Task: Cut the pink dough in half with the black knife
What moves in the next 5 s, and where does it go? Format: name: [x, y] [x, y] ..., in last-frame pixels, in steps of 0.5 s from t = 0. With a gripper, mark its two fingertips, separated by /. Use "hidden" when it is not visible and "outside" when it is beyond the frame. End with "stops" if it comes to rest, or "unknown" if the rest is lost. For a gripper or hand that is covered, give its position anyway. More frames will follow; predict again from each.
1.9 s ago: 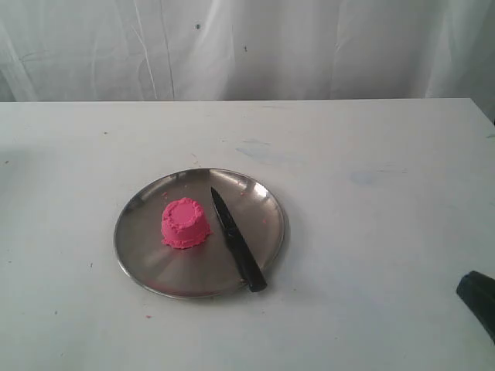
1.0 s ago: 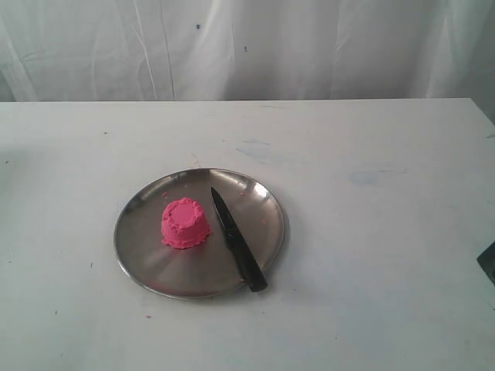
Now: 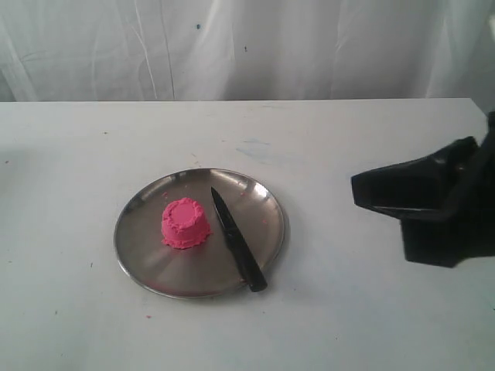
black knife: [236, 240] [236, 240] [236, 240] [236, 240] [236, 240] [236, 240] [236, 240] [236, 240] [234, 242] [228, 245] [223, 245]
robot's right gripper: [355, 193]/[355, 193] [314, 197]/[314, 197] [278, 218]/[284, 215] [280, 228]/[288, 224] [260, 246]/[280, 238] [241, 250]/[259, 244] [237, 255]/[258, 250] [231, 259]/[252, 256] [225, 263]/[245, 262] [219, 269]/[237, 270] [225, 269]/[233, 270]

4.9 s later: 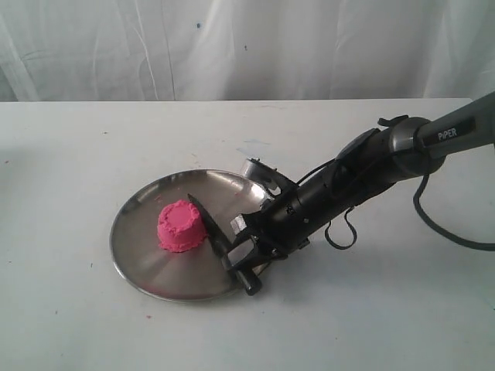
black knife: [224, 246] [223, 240] [226, 179] [221, 181] [216, 183] [210, 185] [199, 194] [206, 204] [205, 203] [201, 195] [199, 191]
round metal plate: [196, 235] [185, 243] stops
pink dough: [182, 226] [170, 238] stops
robot's right gripper: [224, 269]/[234, 270] [227, 259]/[235, 259] [238, 203]/[246, 201] [241, 200]/[251, 193] [233, 205]/[243, 198] [230, 210]/[241, 200] [220, 234]/[232, 224] [225, 240]/[238, 231] [225, 240]/[238, 231] [221, 233]/[234, 224] [219, 230]/[232, 221]

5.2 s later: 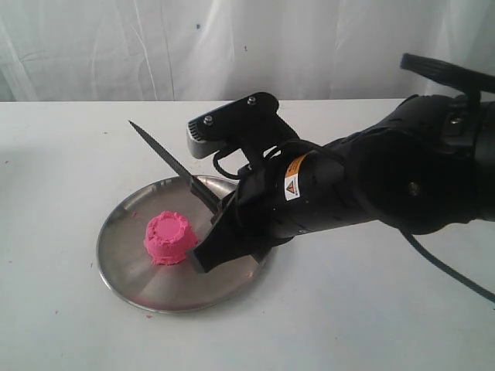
robot's left gripper: outside outside outside [37, 289]/[45, 290] [55, 159]/[58, 160] [37, 93]/[40, 94] outside [38, 51]/[41, 54] [14, 342]/[16, 345] outside [84, 140]/[87, 141]

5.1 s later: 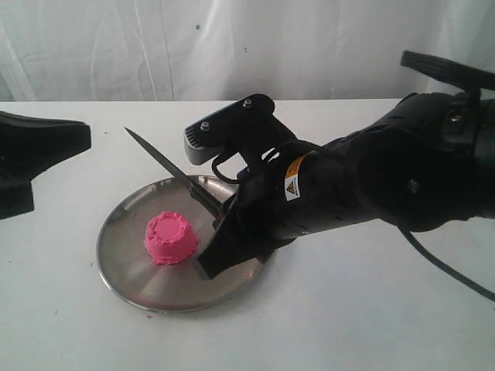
black knife: [198, 193] [189, 194] [178, 190] [180, 196] [182, 198] [186, 206] [192, 218] [197, 230] [197, 246] [194, 242] [196, 239]
robot's left gripper: [88, 133]/[93, 135] [93, 88]/[114, 99] [129, 116]/[132, 117] [143, 149]/[145, 150] [140, 99]/[143, 100] [132, 102]/[135, 103] [141, 146]/[144, 147] [144, 154]/[146, 154] [144, 153]/[146, 154] [143, 164]/[145, 165] [147, 177]/[149, 177]
robot's right gripper: [220, 232]/[232, 222] [206, 226]/[218, 216] [201, 226]/[213, 216] [201, 226]/[213, 216] [206, 223]/[217, 212] [205, 229]/[216, 218] [214, 249]/[225, 239] [215, 255]/[225, 244] [213, 270]/[223, 260] [209, 264]/[219, 254] [207, 269]/[217, 259]

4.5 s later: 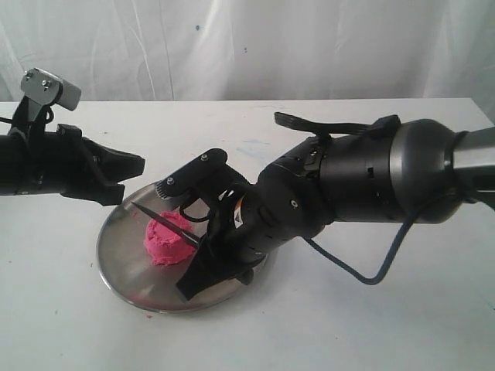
robot's left gripper: [143, 167]/[145, 167] [147, 177]/[149, 177] [148, 177]/[149, 177] [148, 177]/[149, 177] [148, 177]/[150, 177] [150, 207]/[152, 207] [154, 208]/[156, 208] [160, 212]/[161, 212] [154, 197]/[156, 197] [157, 206]/[159, 206] [162, 206]/[164, 207]
robot's right gripper: [208, 264]/[219, 254] [206, 268]/[217, 258] [210, 261]/[220, 251] [214, 263]/[225, 254] [214, 273]/[223, 263] stops

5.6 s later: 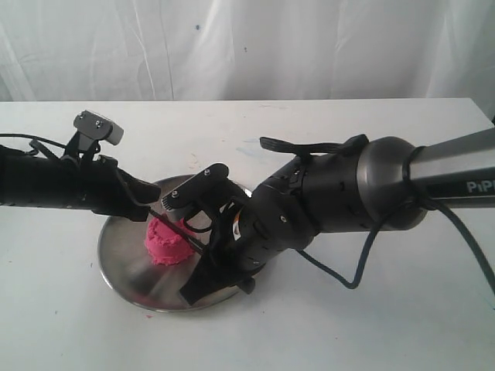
robot's left gripper: [160, 195]/[162, 196] [158, 203]/[160, 204] [162, 210]/[164, 211] [163, 211]/[164, 212] [163, 213]/[164, 213] [162, 214]/[164, 215] [155, 208]/[157, 208] [145, 192]/[146, 193] [148, 207]/[150, 207] [151, 213]/[153, 214] [154, 216]/[155, 217]

